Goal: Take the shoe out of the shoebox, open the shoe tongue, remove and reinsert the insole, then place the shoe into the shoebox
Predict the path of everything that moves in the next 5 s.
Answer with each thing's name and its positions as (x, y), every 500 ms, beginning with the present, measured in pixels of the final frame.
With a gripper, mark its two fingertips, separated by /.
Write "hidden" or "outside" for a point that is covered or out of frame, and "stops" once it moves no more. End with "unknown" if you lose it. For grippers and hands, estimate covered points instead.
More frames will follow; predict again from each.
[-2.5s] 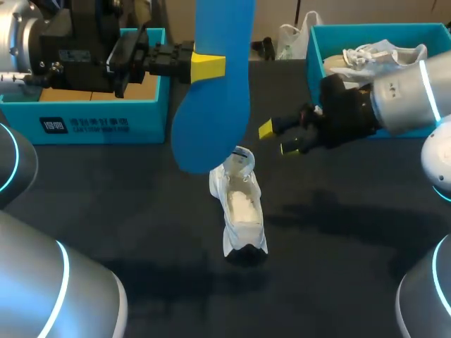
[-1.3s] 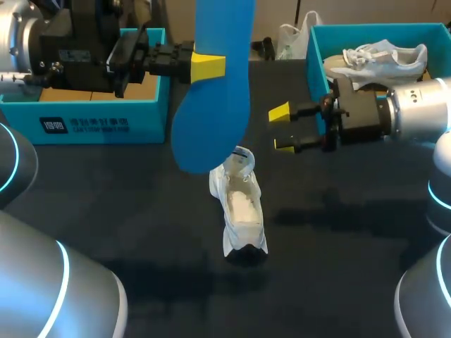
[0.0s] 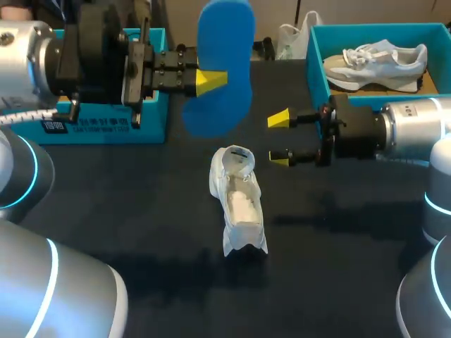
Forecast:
black and blue insole: (221, 70) (219, 76) (218, 97) (221, 102) (220, 108) (221, 120) (223, 131) (234, 133) (247, 134) (251, 138) (252, 137)
robot's left gripper: (226, 75)/(226, 78) (224, 81)/(224, 84) (223, 96)/(222, 99) (226, 102)/(225, 104) (225, 114)/(225, 116) (225, 135)/(225, 136) (230, 139)/(229, 140) (239, 141)/(239, 142) (253, 143)/(252, 144) (256, 146)/(255, 147) (257, 147)/(256, 148)
robot's right gripper: (268, 126)/(269, 155) (268, 125)/(269, 155) (268, 126)/(269, 155) (268, 125)/(269, 155) (268, 126)/(269, 155) (268, 126)/(269, 155) (267, 126)/(269, 155) (265, 115)/(268, 142) (257, 114)/(260, 136) (258, 126)/(259, 135) (254, 130)/(255, 133)

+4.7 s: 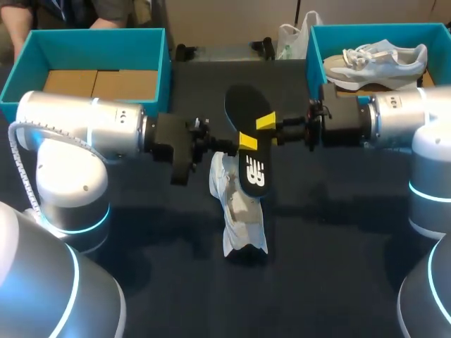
black and blue insole: (252, 139) (252, 136) (254, 139) (253, 146) (250, 151) stops
robot's left gripper: (256, 147)/(255, 148) (257, 147)/(257, 148) (254, 140)/(250, 149) (225, 123)/(210, 144) (223, 100)/(203, 126) (242, 77)/(209, 102) (274, 71)/(233, 93) (286, 82)/(241, 92) (283, 92)/(240, 92) (276, 91)/(231, 92) (251, 96)/(207, 106)
robot's right gripper: (256, 127)/(258, 135) (254, 131)/(255, 133) (255, 133)/(255, 134) (255, 142)/(255, 143) (252, 147)/(252, 148) stops

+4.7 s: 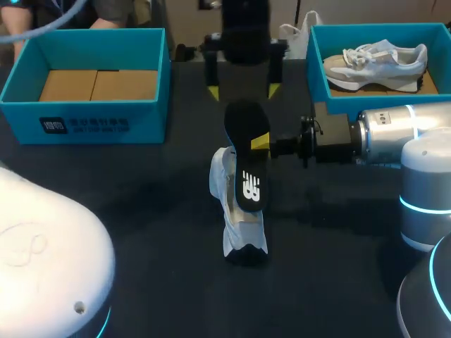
robot's left gripper: (263, 96)/(218, 99) (248, 91)/(206, 106) (233, 100)/(198, 119) (216, 104)/(190, 127) (190, 106)/(183, 134) (207, 109)/(207, 139) (211, 110)/(211, 142) (230, 116)/(229, 140) (242, 123)/(241, 138) (245, 125)/(244, 138) (249, 131)/(249, 137)

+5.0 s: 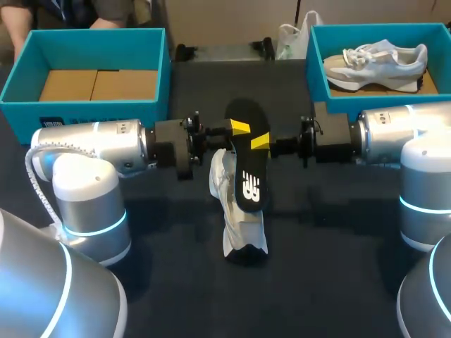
black and blue insole: (249, 152) (249, 152) (249, 153) (238, 160) (218, 174) (208, 181) (215, 190) (218, 204) (218, 211) (225, 212) (232, 213)
robot's left gripper: (249, 131)/(249, 137) (251, 131)/(251, 134) (252, 132)/(252, 134) (242, 136)/(242, 138) (222, 160)/(222, 162) (213, 157)/(213, 159) (222, 169)/(222, 172) (223, 189)/(223, 191) (223, 195)/(223, 198) (232, 201)/(232, 203) (238, 205)/(238, 207)
robot's right gripper: (251, 147)/(252, 148) (251, 147)/(252, 148) (254, 142)/(255, 146) (265, 132)/(274, 148) (271, 132)/(283, 140) (274, 132)/(289, 132) (294, 152)/(304, 135) (296, 168)/(305, 146) (293, 188)/(302, 164) (291, 210)/(295, 183) (286, 215)/(288, 187)

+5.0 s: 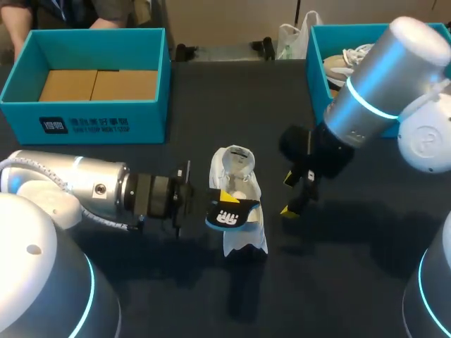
black and blue insole: (232, 213) (237, 213) (240, 220) (243, 222) (246, 218) (248, 214) (251, 217) (252, 216) (248, 213) (247, 214) (246, 217)
robot's left gripper: (238, 205)/(238, 207) (242, 206)/(242, 208) (244, 211)/(244, 213) (246, 213)/(246, 216) (247, 214)/(247, 216) (252, 211)/(252, 214) (258, 212)/(257, 214) (257, 210)/(257, 213) (251, 208)/(251, 211) (251, 210)/(251, 213) (250, 212)/(250, 215)
robot's right gripper: (286, 215)/(288, 187) (275, 221)/(275, 192) (269, 229)/(267, 197) stops

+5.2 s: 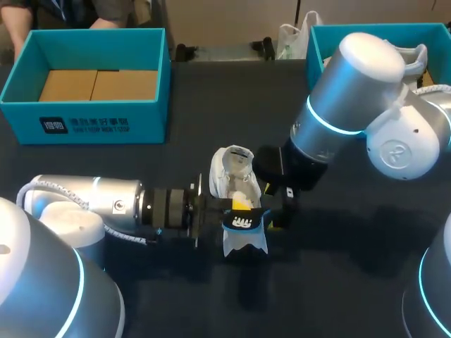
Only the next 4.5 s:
black and blue insole: (245, 219) (245, 218) (248, 211) (248, 207) (247, 209) (247, 211) (248, 209) (246, 210) (246, 213) (249, 213)
robot's left gripper: (249, 213)/(249, 215) (251, 212)/(251, 215) (253, 209)/(253, 211) (252, 206)/(252, 208) (249, 207)/(249, 209) (248, 207)/(248, 209) (248, 203)/(248, 205) (249, 199)/(249, 208) (251, 203)/(251, 213) (254, 206)/(254, 209)

